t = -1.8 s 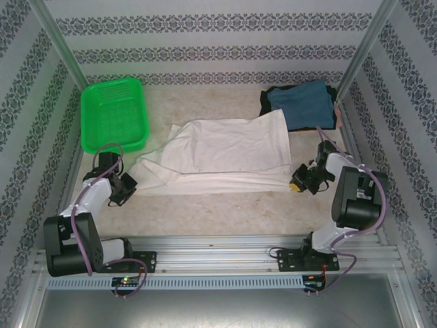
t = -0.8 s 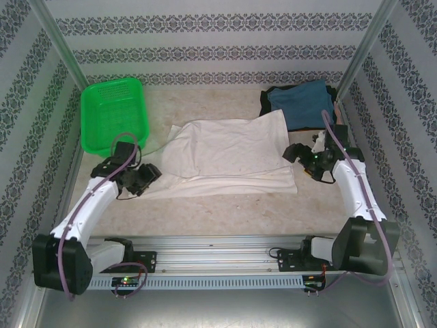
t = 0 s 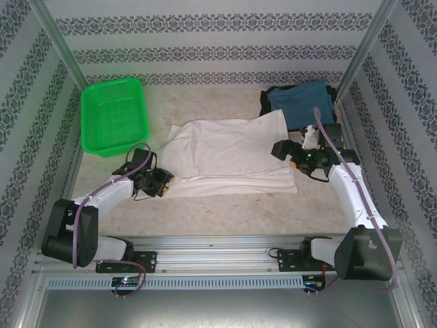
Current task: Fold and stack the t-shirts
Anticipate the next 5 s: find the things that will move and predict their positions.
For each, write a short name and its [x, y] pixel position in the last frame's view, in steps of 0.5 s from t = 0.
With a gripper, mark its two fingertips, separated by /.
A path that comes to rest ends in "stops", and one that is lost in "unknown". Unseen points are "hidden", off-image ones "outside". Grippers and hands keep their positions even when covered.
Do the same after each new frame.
white t-shirt: [217, 160] [217, 160] [217, 160] [217, 160] [217, 160] [216, 159] [216, 159] [218, 159] [217, 163] [216, 173] [215, 175]
robot's left gripper: [168, 187]/[172, 180] [168, 192]/[172, 184] [171, 181]/[172, 180] [172, 181]/[172, 180] [178, 164]/[178, 164] [184, 156]/[184, 156] [170, 153]/[181, 143] [148, 185]/[157, 176] [138, 191]/[147, 182] [133, 208]/[143, 198] [133, 167]/[148, 151]
robot's right gripper: [273, 152]/[290, 163] [272, 152]/[289, 163] [272, 152]/[288, 163] [271, 152]/[288, 163] [271, 150]/[288, 162] [271, 150]/[287, 161] [268, 154]/[286, 165] [255, 171]/[273, 182] [265, 174]/[285, 184] [276, 193]/[297, 204] [276, 168]/[299, 179]

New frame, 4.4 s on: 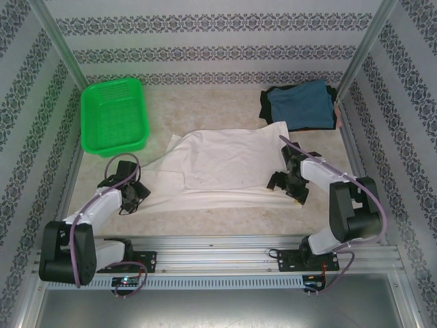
robot's left gripper: [134, 204]/[144, 194] [131, 188]/[146, 172] [161, 130]/[173, 123] [163, 136]/[173, 132] [167, 142]/[174, 140] [169, 139]/[169, 139] [165, 126]/[165, 126] [162, 123]/[162, 122] [153, 115]/[153, 115] [149, 110]/[149, 110] [148, 98]/[148, 98]
robot's right gripper: [274, 190]/[294, 200] [277, 180]/[299, 191] [270, 141]/[292, 149] [271, 131]/[290, 138] [269, 122]/[287, 130] [268, 121]/[286, 129] [271, 127]/[287, 132] [271, 128]/[284, 129] [278, 127]/[281, 127] [282, 125]/[283, 125] [288, 118]/[288, 118]

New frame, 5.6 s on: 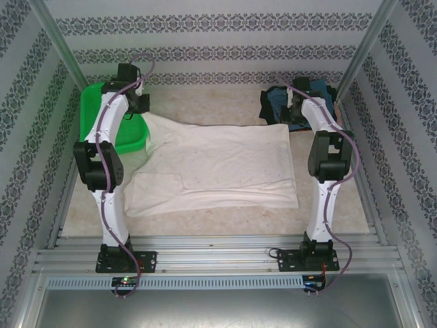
green plastic basket: [113, 116] [113, 116] [113, 116] [107, 116] [99, 117] stops
robot's left gripper: [141, 109]/[141, 109] [138, 106]/[138, 106] [125, 119]/[125, 119] [148, 106]/[148, 106] [141, 120]/[142, 120] [147, 105]/[148, 105] [152, 93]/[153, 93] [188, 115]/[188, 115] [152, 115]/[171, 108] [152, 145]/[161, 138] [154, 145]/[160, 141]

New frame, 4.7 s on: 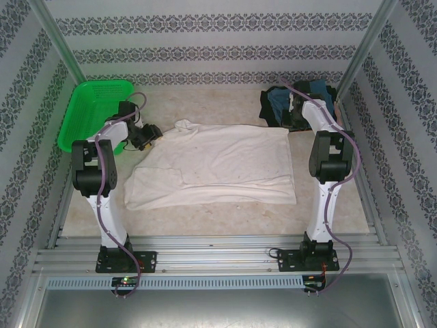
robot's left gripper: [151, 144]/[160, 137] [158, 143]/[158, 143] [154, 128]/[154, 128] [154, 128]/[154, 128] [153, 123]/[169, 122] [178, 126]/[191, 127] [181, 128]/[192, 129] [187, 136]/[187, 136] [175, 142]/[176, 142] [147, 108]/[148, 108] [148, 91]/[149, 91]
robot's right gripper: [289, 127]/[289, 127] [289, 127]/[289, 127] [289, 128]/[289, 128] [289, 128]/[289, 128] [289, 129]/[289, 129] [288, 129]/[289, 130] [288, 130]/[289, 130] [288, 130]/[289, 130] [288, 132]/[288, 132] [290, 130]/[290, 130] [294, 117]/[295, 117]

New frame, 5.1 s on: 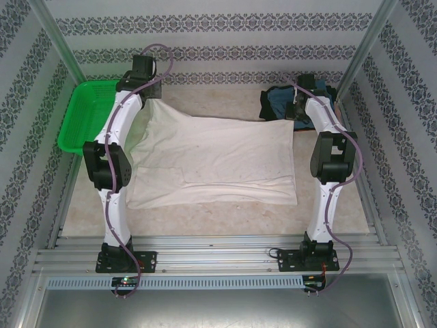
white t-shirt: [211, 160] [211, 161] [211, 167] [212, 172] stops
robot's left gripper: [149, 89]/[149, 89] [149, 98]/[150, 98] [147, 123]/[147, 123] [143, 143]/[143, 143] [141, 157]/[142, 157] [143, 155]/[143, 155] [143, 155]/[143, 155] [143, 154]/[143, 154] [137, 151]/[137, 151] [136, 161]/[136, 160] [134, 163]/[134, 163]
robot's right gripper: [294, 117]/[295, 117] [294, 117]/[295, 117] [295, 126]/[296, 126] [296, 143]/[296, 143] [295, 153]/[297, 154] [290, 151]/[296, 154] [289, 148]/[294, 151] [293, 148]/[293, 148] [294, 143]/[294, 143] [292, 157]/[292, 158] [291, 160]/[292, 161]

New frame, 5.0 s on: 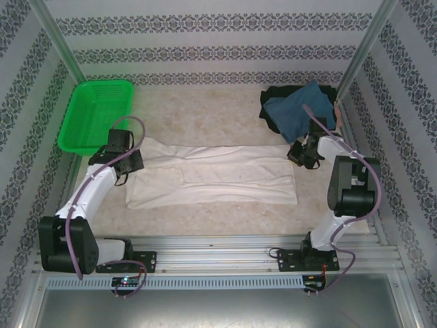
white t-shirt: [210, 174] [210, 175] [210, 175] [210, 175] [210, 175] [210, 175] [210, 175] [210, 175] [210, 175] [216, 170] [222, 165]
robot's left gripper: [134, 163]/[134, 163] [134, 178]/[137, 177] [135, 164]/[151, 159] [160, 163]/[171, 161] [166, 164]/[173, 164] [171, 170]/[174, 170] [173, 184]/[177, 185] [175, 172]/[188, 171] [156, 185]/[165, 181] [157, 153]/[165, 150] [179, 122]/[187, 120]
robot's right gripper: [291, 160]/[292, 160] [290, 167]/[291, 167] [282, 156]/[298, 166] [255, 153]/[272, 160] [254, 153]/[271, 159] [254, 154]/[271, 160] [253, 152]/[270, 159] [252, 150]/[270, 157] [247, 160]/[262, 164] [248, 168]/[262, 173] [232, 193]/[248, 198]

